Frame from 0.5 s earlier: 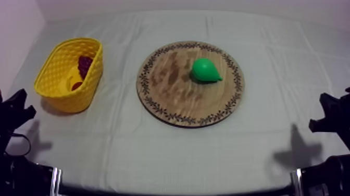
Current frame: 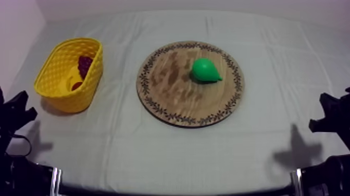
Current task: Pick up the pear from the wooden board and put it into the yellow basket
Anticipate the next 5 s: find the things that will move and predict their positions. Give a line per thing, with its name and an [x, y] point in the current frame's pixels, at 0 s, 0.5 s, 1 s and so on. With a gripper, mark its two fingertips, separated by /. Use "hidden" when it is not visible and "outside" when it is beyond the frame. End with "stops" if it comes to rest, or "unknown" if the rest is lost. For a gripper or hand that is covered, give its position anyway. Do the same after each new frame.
green pear: [206, 71] [206, 71] [206, 71] [206, 71] [206, 71] [206, 71] [206, 71] [206, 71] [206, 71] [206, 71] [200, 64]
robot's left gripper: [27, 96]/[27, 96] [20, 85]/[20, 85] [7, 40]/[7, 40] outside outside outside [196, 30]/[196, 30] [190, 31]/[201, 44] [179, 30]/[201, 61] [185, 43]/[203, 74] [194, 55]/[208, 84]

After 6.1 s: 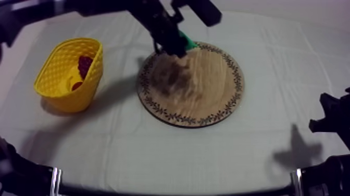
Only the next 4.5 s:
green pear: [178, 40] [108, 26] [68, 43] [63, 63] [70, 76] [73, 80] stops
robot's left gripper: [164, 36]/[179, 54] [92, 20]/[110, 32] [58, 48]/[78, 53] [51, 63]/[72, 67] [43, 61]/[74, 65] [40, 52]/[57, 52] [28, 49]/[30, 49] [28, 77]/[28, 77] [34, 94]/[34, 94] [33, 94]/[33, 94]

